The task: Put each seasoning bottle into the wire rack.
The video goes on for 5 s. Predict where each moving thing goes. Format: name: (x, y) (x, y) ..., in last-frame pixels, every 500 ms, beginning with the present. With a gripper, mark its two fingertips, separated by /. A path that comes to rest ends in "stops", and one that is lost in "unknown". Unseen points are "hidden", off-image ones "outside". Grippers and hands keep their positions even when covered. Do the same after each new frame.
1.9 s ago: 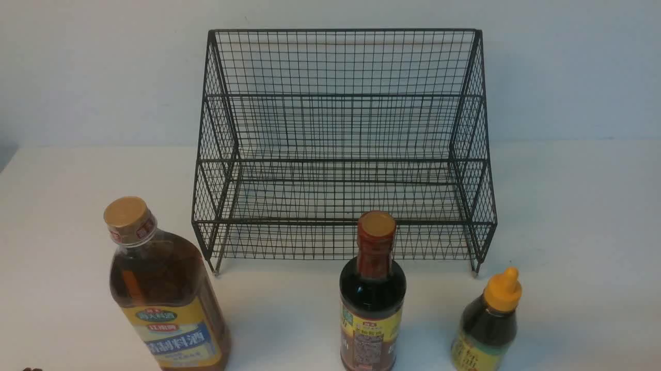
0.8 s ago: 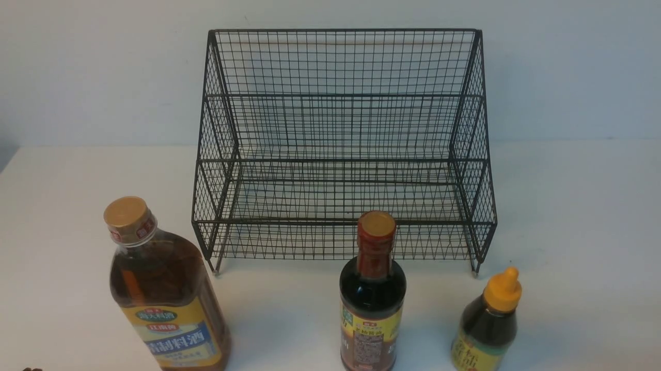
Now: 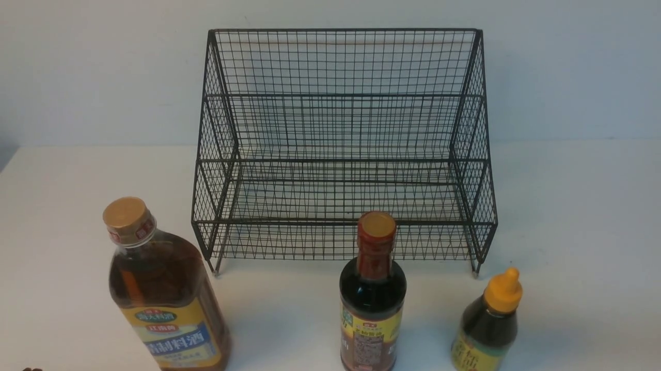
small bottle with orange nozzle cap: (487, 326) (487, 326) (487, 326) (487, 326) (485, 326) (534, 298) (523, 189) (486, 170) (462, 157) (461, 152) (470, 169)
robot's right gripper: outside outside (566, 272)/(586, 263) (500, 305)/(541, 286) (487, 310)/(516, 299) (548, 302)/(573, 287) (536, 155)/(564, 141) (475, 147)/(500, 134) (452, 129)/(476, 118) (451, 125)/(476, 115) (475, 144)/(499, 135)

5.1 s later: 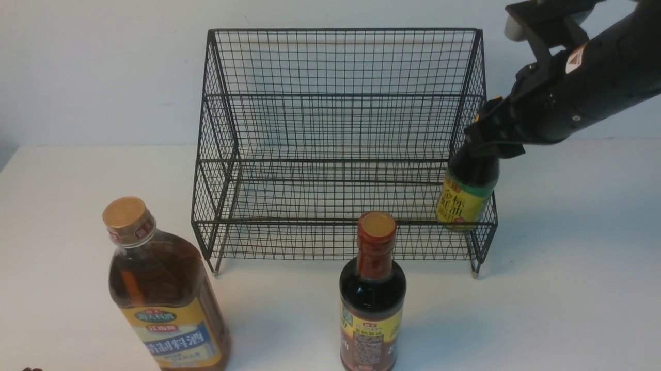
small bottle with orange nozzle cap: (472, 173) (462, 195) stops
dark soy sauce bottle with red neck: (372, 301) (372, 301) (372, 301) (372, 301) (372, 301) (372, 301) (381, 282) (404, 233) (427, 185) (437, 97) (447, 19)
robot's right gripper: (475, 145)/(499, 137) (465, 168)/(488, 162) (454, 159)/(499, 148) (500, 102)/(557, 87) (408, 294)/(455, 256) (353, 250)/(408, 221) (341, 255)/(392, 229) (366, 254)/(392, 239) (414, 146)/(445, 128) outside outside

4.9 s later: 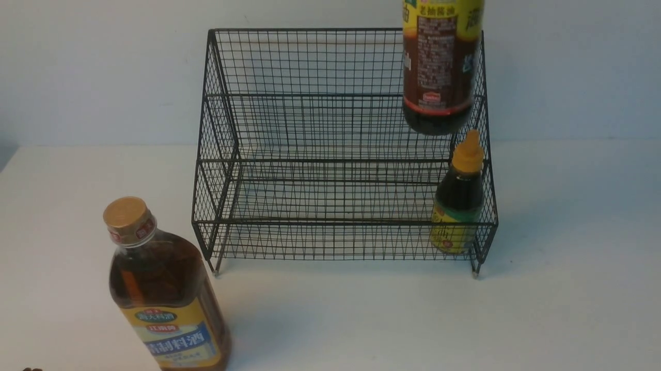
dark soy sauce bottle with red neck: (443, 19) (465, 21) (470, 72) (464, 97) (458, 122) (454, 132) (446, 132) stops
robot's left gripper: outside outside outside outside outside outside outside outside outside outside (82, 361)/(82, 361)
robot's right gripper: outside outside outside (465, 38)/(493, 36) (458, 61)/(485, 58) (454, 61)/(481, 58) (468, 24)/(521, 18) outside outside outside outside

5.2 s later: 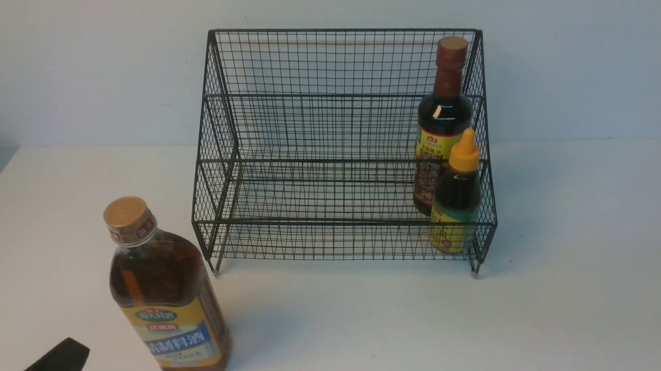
large amber cooking wine bottle: (167, 294) (167, 294) (167, 294) (167, 294) (164, 291) (147, 264) (133, 164) (162, 82) (220, 56) (231, 34) (227, 73)
robot's left gripper: (74, 350)/(74, 350) (23, 251)/(35, 254) (48, 222)/(108, 222) (105, 223)/(157, 216) (125, 231)/(161, 226) (97, 211)/(129, 211) (47, 42)/(85, 38) outside outside outside outside

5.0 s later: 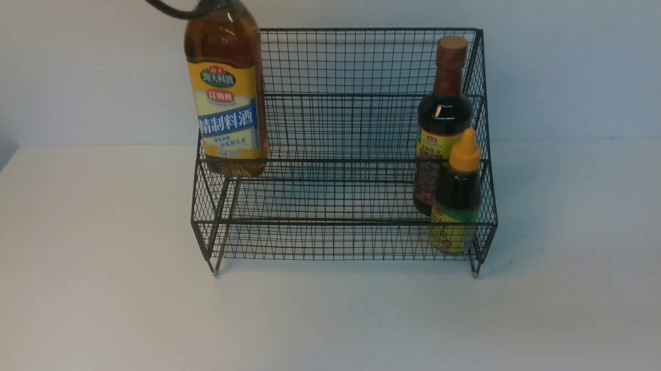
large amber cooking wine bottle: (226, 76) (228, 107) (234, 124) stops
robot's left gripper: outside (211, 38)/(239, 40) (217, 48)/(244, 49) (215, 44)/(246, 44) outside outside outside outside outside outside outside

